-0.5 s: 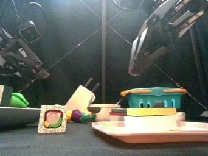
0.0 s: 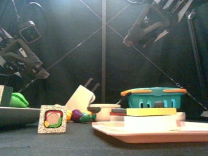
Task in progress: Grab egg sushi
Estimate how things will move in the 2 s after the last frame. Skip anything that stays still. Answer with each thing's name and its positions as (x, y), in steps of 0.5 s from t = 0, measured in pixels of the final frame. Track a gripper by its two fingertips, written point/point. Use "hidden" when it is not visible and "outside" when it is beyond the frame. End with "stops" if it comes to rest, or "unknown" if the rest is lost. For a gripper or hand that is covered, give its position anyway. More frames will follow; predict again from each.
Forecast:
robot's right gripper: (133, 33)/(128, 42) (157, 54)/(142, 71) (162, 80)/(144, 92) (164, 102)/(143, 106) (166, 110)/(148, 112)

